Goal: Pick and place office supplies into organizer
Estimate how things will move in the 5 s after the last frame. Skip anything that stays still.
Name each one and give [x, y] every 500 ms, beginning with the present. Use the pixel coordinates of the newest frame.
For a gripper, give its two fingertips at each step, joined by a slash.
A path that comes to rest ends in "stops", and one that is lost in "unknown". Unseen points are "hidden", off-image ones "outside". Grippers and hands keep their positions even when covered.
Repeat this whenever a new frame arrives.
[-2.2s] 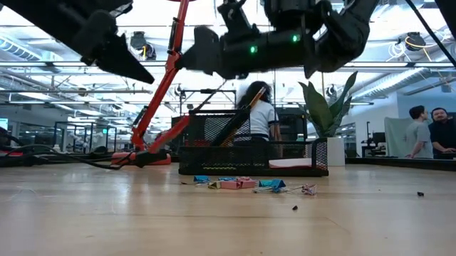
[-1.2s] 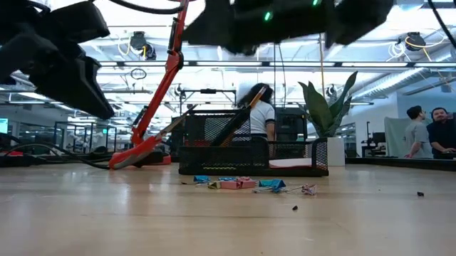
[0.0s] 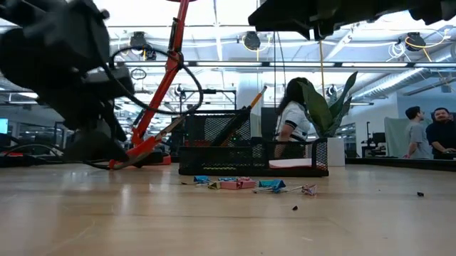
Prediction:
red-handled scissors: [145, 146] [146, 145] [155, 137] [173, 69] [190, 47] [200, 61] [200, 66] [194, 79] [189, 89] [184, 100] [183, 89]
black mesh desk organizer: [244, 149] [243, 149] [242, 149] [242, 149] [242, 149] [242, 149] [242, 149] [240, 149] [237, 149] [234, 149] [234, 149]
robot's left gripper: [127, 140]/[129, 160] [134, 156]/[134, 163] [141, 146]/[141, 147] [156, 71]/[156, 72] [174, 46]/[173, 48] [191, 55]/[190, 57] [188, 52]/[187, 53] [182, 60]/[181, 61] [182, 73]/[180, 74] [180, 81]/[178, 82] [180, 67]/[179, 67]
robot's right gripper: [246, 33]/[254, 39] [247, 34]/[254, 39] [250, 27]/[257, 34] outside outside outside outside outside outside stops

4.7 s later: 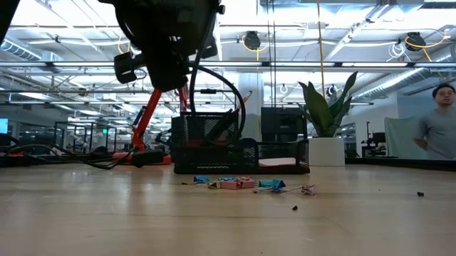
red-handled scissors: [184, 99] [182, 83] [185, 82] [176, 94] [170, 103] [172, 102] [173, 101] [173, 100] [173, 97] [172, 93] [173, 97]
black mesh desk organizer: [234, 149] [234, 149] [232, 148] [226, 145] [223, 143] [220, 144] [216, 148] stops
robot's left gripper: [179, 81]/[178, 81] [178, 72]/[177, 72] [181, 77]/[180, 78] [175, 87]/[174, 88] [170, 92]/[167, 93] [173, 89]/[167, 90] [181, 88]/[173, 91] [181, 85]/[173, 88] [181, 81]/[171, 87] [185, 67]/[165, 81] [186, 44]/[167, 59]

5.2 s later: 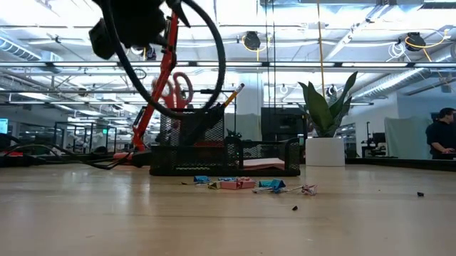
robot's left gripper: [189, 27]/[170, 45] outside outside outside outside [85, 68]/[85, 68] [147, 15]/[147, 15] [151, 80]/[150, 80] [145, 144]/[145, 144] [161, 152]/[161, 152] [151, 75]/[151, 75]
robot's right gripper: outside outside outside outside [268, 10]/[268, 10] [295, 69]/[295, 69] [300, 59]/[300, 59] [290, 94]/[290, 94] [301, 97]/[301, 97] [305, 95]/[305, 95] [317, 48]/[317, 48]

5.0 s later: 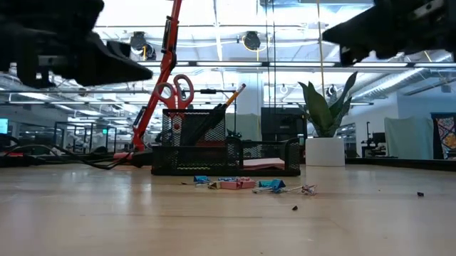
robot's left gripper: [151, 75]/[151, 75] [115, 43]/[115, 43] [109, 37]/[109, 37] [109, 45]/[108, 45] [108, 52]/[107, 52] [110, 53]/[109, 53] [110, 55]/[109, 55] [110, 55]/[109, 55] [109, 58]/[108, 58] stops
robot's right gripper: [317, 48]/[317, 48] [344, 35]/[344, 35] [356, 51]/[356, 51] [345, 79]/[338, 85] [318, 107]/[303, 119] [302, 141]/[293, 151] [291, 177]/[293, 177] [307, 203]/[305, 198] [294, 224]/[297, 213] [306, 235]/[306, 226] [304, 220]/[304, 216]

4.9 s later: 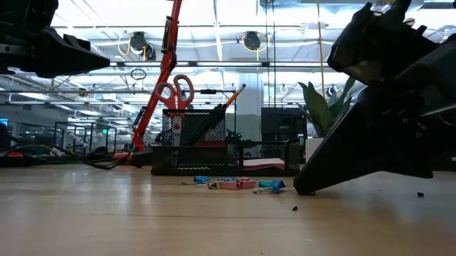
robot's left gripper: [109, 61]/[108, 61] [109, 61]/[108, 61] [109, 61]/[108, 61] [109, 61]/[108, 61] [109, 60]/[108, 60] [109, 60]/[108, 60] [109, 60]/[108, 60] [109, 61]/[108, 61] [109, 62]/[108, 62] [77, 67]/[74, 66] [151, 109]/[149, 110]
robot's right gripper: [306, 229]/[306, 226] [282, 157]/[281, 156] [211, 106]/[214, 107] [200, 123]/[204, 124] [196, 141]/[200, 142] [190, 141]/[194, 143] [190, 144]/[197, 146] [205, 75]/[206, 77] [249, 76]/[249, 77] [272, 74]/[272, 74] [278, 81]/[278, 81]

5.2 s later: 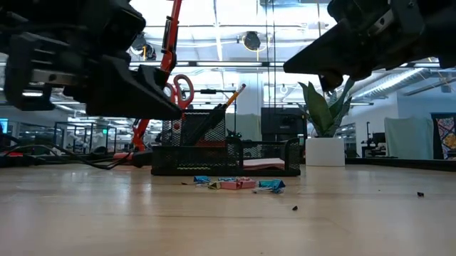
robot's left gripper: [178, 111]/[172, 112] [198, 130]/[176, 136] [210, 159]/[194, 169] [208, 171]/[190, 178] [209, 168]/[186, 173] [220, 179]/[202, 187] [224, 196]/[205, 203] [222, 198]/[206, 204] [222, 194]/[215, 196] [214, 178]/[208, 179] [210, 177]/[189, 177]

